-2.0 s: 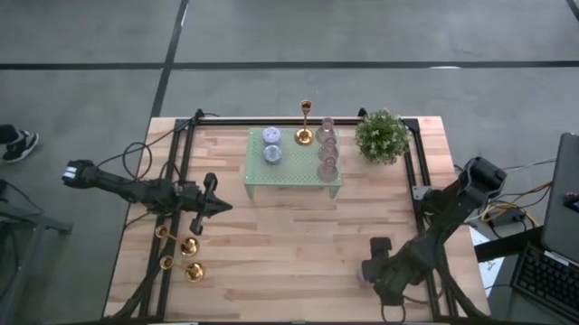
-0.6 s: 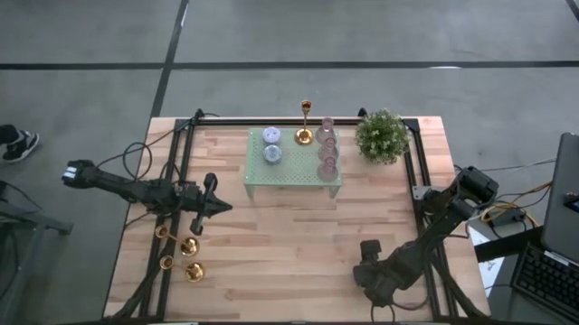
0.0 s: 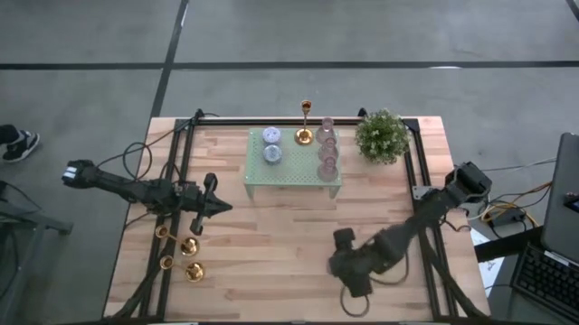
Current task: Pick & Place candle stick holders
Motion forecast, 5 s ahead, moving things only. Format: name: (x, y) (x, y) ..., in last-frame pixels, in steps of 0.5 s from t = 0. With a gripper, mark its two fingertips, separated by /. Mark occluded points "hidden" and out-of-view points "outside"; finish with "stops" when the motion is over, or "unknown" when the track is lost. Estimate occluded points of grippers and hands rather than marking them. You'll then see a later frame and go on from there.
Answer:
purple candle jar: (337, 267) (301, 221) (291, 195) (283, 180) (277, 178) (273, 172) (270, 171) stops
robot's right gripper: (339, 276)/(334, 256) (303, 232)/(300, 212) (292, 197)/(293, 178) (282, 191)/(284, 174) (278, 188)/(280, 171) (275, 181)/(277, 165) (270, 180)/(273, 164) (269, 180)/(272, 164) (272, 180)/(275, 160) (284, 191)/(284, 176) (296, 218)/(295, 216)

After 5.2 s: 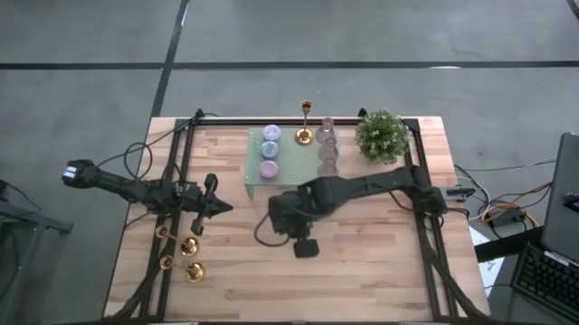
robot's left gripper: (233, 209)/(233, 209) (234, 209)/(234, 209) (234, 209)/(234, 210) (234, 210)/(234, 210) (234, 210)/(234, 210) (234, 209)/(234, 210) (234, 209)/(234, 209) (230, 198)/(230, 198) (210, 201)/(210, 201) (201, 198)/(197, 205) (190, 180)/(182, 193)
robot's right gripper: (290, 234)/(290, 234) (313, 228)/(313, 228) (351, 226)/(351, 225) (364, 214)/(364, 214) (370, 214)/(370, 214) (373, 200)/(373, 200) stops

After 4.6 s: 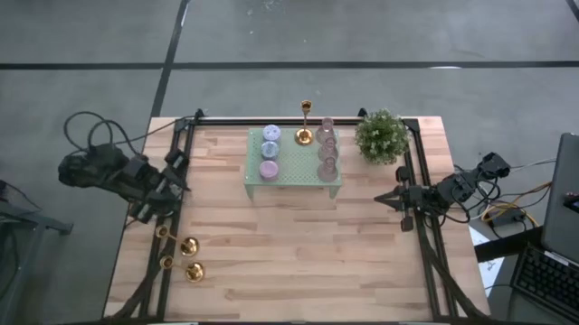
gold candlestick holder: (179, 241) (179, 241) (179, 241) (179, 241) (179, 241) (179, 241) (179, 241) (179, 241) (179, 241) (188, 242) (210, 243)
robot's left gripper: (198, 193)/(192, 204) (196, 178)/(190, 190) (203, 187)/(201, 197) (185, 212)/(189, 220) (182, 223)/(186, 229) (183, 221)/(187, 226) (179, 229)/(184, 235) (179, 235)/(183, 242) (175, 237)/(179, 244) (181, 242)/(181, 243) (207, 243)/(207, 244)

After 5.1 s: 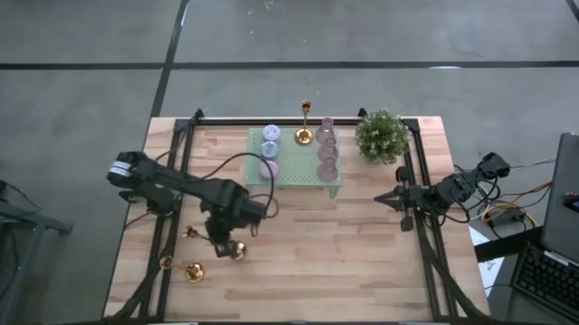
gold candlestick holder: (217, 244) (246, 242) (264, 238) (275, 232) (283, 230) (289, 230) (293, 231) (292, 232) (294, 235) (293, 238) (294, 245)
robot's left gripper: (215, 244)/(215, 245) (248, 241)/(249, 242) (265, 237)/(265, 238) (273, 232)/(274, 233) (282, 235)/(282, 235) (287, 231)/(288, 231) (291, 231)/(292, 232) (289, 233)/(290, 234) (293, 238)/(294, 239) (294, 237)/(294, 238) (297, 235)/(298, 237)
robot's right gripper: (374, 199)/(374, 199) (374, 199)/(374, 199) (377, 195)/(377, 195) (372, 199)/(372, 199) (338, 230)/(338, 230) (309, 238)/(309, 235) (297, 246)/(298, 234) (297, 249)/(298, 239) (298, 240)/(299, 232) (297, 239)/(298, 238) (298, 241)/(298, 241)

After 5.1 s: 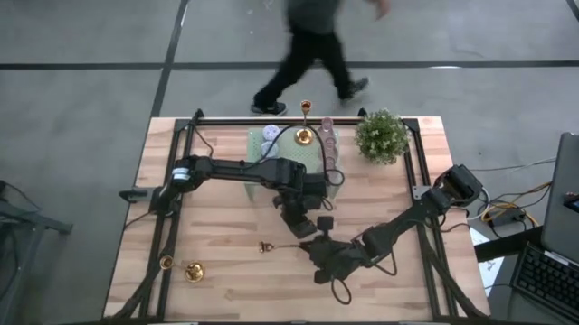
gold candlestick holder: (295, 246) (296, 247) (296, 241) (295, 211) (293, 180) (292, 161) (293, 165) (293, 166) (294, 172) (299, 181) (304, 183)
robot's left gripper: (297, 233)/(299, 238) (300, 222)/(302, 229) (294, 187)/(293, 200) (259, 201)/(254, 216) (238, 198)/(234, 212) (233, 195)/(229, 209) (233, 194)/(229, 208) (233, 194)/(229, 208) (234, 195)/(230, 208) (235, 196)/(232, 209) (225, 193)/(221, 206)
robot's right gripper: (299, 243)/(299, 242) (301, 246)/(301, 246) (299, 247)/(299, 246) (293, 227)/(293, 227) (289, 185)/(289, 184) (289, 158)/(289, 158) (289, 163)/(290, 162) (291, 166)/(292, 166) (291, 166)/(291, 165) (293, 177)/(293, 176) (304, 192)/(305, 192)

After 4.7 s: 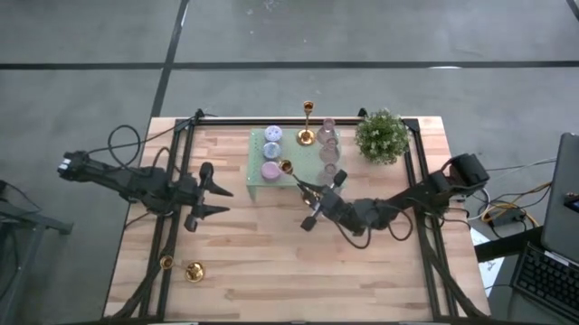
gold candlestick holder: (300, 184) (307, 182) (311, 183) (306, 197) (302, 212) (298, 225) (301, 229) stops
robot's right gripper: (298, 182)/(299, 181) (310, 189)/(310, 188) (312, 177)/(312, 177) (301, 194)/(302, 194) (302, 214)/(302, 214) (293, 225)/(293, 224) (289, 227)/(289, 227) (290, 232)/(291, 226) (299, 231)/(300, 222) (306, 227)/(307, 222) (299, 229)/(301, 222)

